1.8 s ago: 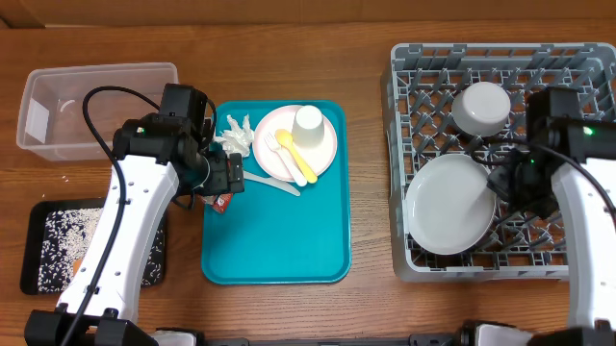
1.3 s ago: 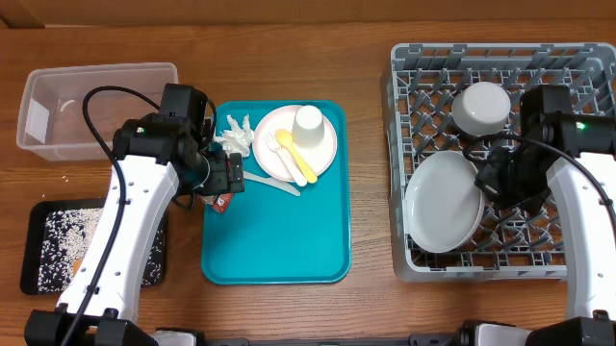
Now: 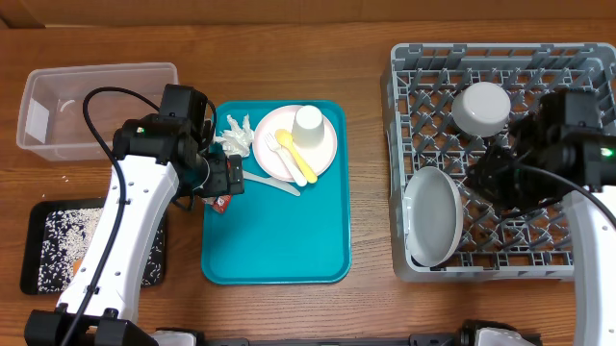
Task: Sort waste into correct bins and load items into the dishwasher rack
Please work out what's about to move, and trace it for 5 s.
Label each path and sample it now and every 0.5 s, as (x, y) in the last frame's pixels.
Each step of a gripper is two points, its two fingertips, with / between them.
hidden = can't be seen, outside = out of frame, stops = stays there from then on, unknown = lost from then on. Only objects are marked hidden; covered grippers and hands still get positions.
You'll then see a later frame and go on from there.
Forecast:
crumpled white napkin: (235, 136) (235, 136) (235, 136) (235, 136) (235, 136) (235, 136) (235, 136) (236, 130) (228, 102) (183, 69) (72, 105)
robot's left gripper: (187, 191)/(237, 184) (190, 190)/(239, 181) (197, 193)/(245, 183) (203, 167)/(245, 160) (208, 145)/(249, 146) (209, 137)/(252, 138) (218, 145)/(247, 146) (231, 141)/(232, 141) (227, 109)/(227, 109) (164, 66)/(164, 66) (54, 96)/(54, 96)
robot's right gripper: (466, 183)/(471, 186) (456, 123)/(501, 139) (484, 98)/(538, 120) (508, 96)/(565, 123) stops

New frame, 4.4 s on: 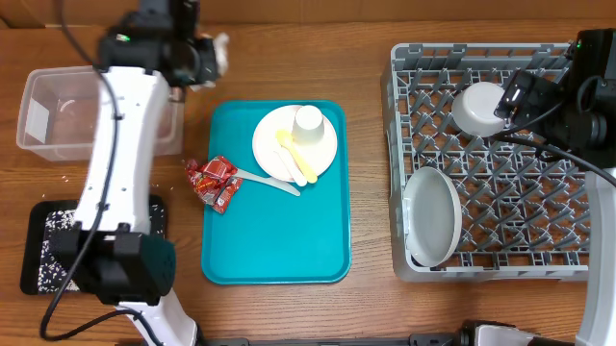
crumpled white napkin: (211, 62) (73, 100) (65, 125) (88, 137) stops
robot's left gripper: (191, 66)/(191, 66) (65, 96)/(65, 96) (38, 113)/(67, 93) (65, 91)/(87, 72) (180, 102)/(208, 92) (198, 168)/(234, 166) (203, 193)/(236, 190) (202, 201)/(232, 199) (198, 211)/(229, 208) (204, 206)/(222, 204) (211, 208)/(211, 208)

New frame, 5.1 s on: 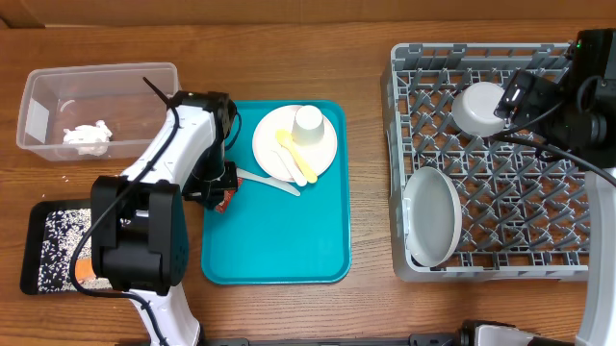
crumpled red wrapper: hidden (217, 165) (221, 145) (174, 114) (157, 112) (152, 117) (147, 121) hidden (147, 121) stops
robot's left gripper: (210, 208)/(210, 208) (208, 177)/(208, 177) (209, 143)/(209, 143) (154, 101)/(154, 101) (76, 99)/(76, 99) (80, 111)/(107, 92) (100, 98)/(132, 77) (206, 143)/(248, 137) (208, 178)/(250, 175) (215, 191)/(250, 190) (217, 198)/(246, 197)

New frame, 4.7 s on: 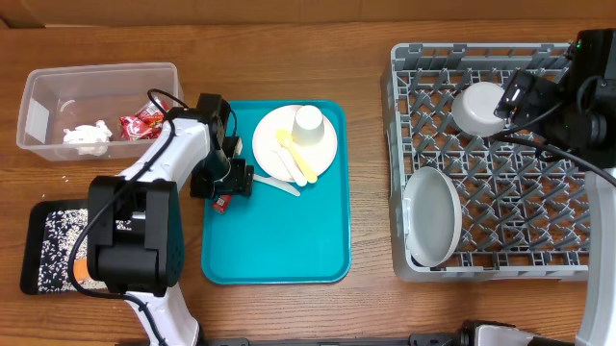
small red sauce packet: (226, 194) (226, 196) (224, 165) (183, 126) (117, 107) (106, 125) stops
robot's left gripper: (215, 197)/(248, 196) (224, 199)/(235, 199) (227, 193)/(227, 193) (202, 107)/(202, 107) (87, 81)/(104, 74) (82, 99)/(117, 82) (81, 120)/(127, 96) (73, 182)/(132, 150) (93, 203)/(150, 176) (84, 188)/(120, 152) (78, 199)/(109, 159)
robot's right gripper: (508, 96)/(565, 123) (508, 96)/(566, 123) (508, 96)/(566, 123) (508, 96)/(566, 123) (508, 96)/(565, 123) (508, 96)/(565, 123) (508, 96)/(566, 123) (511, 85)/(568, 111) (463, 91)/(511, 114) (351, 136)/(388, 126) (294, 144)/(329, 134)

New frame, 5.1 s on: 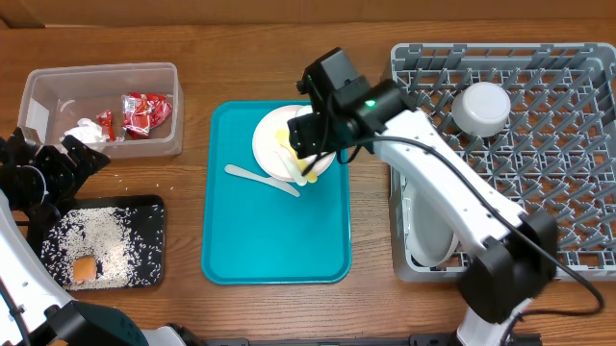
white cup: (308, 126) hidden hidden hidden hidden hidden hidden hidden hidden (436, 56) (457, 57)
robot's right gripper: (293, 143)/(326, 135) (289, 128)/(332, 121) (293, 119)/(336, 114) (290, 123)/(333, 118) (291, 124)/(328, 120) (294, 124)/(323, 120) (296, 123)/(323, 120) (303, 112)/(330, 110) (321, 67)/(351, 67) (425, 37)/(455, 45) (460, 30)/(490, 40)

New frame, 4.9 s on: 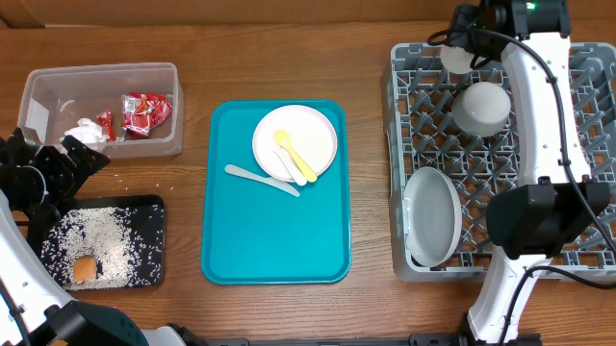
white cup: (458, 55) (455, 63) (451, 72) (447, 81) stops
robot's right gripper: (458, 33)/(488, 43) (452, 39)/(481, 48) (448, 54)/(476, 63) (443, 58)/(476, 68) (441, 60)/(479, 72) (427, 27)/(476, 40) (320, 94)/(354, 88) (302, 147)/(326, 140) (286, 165)/(310, 156) stops

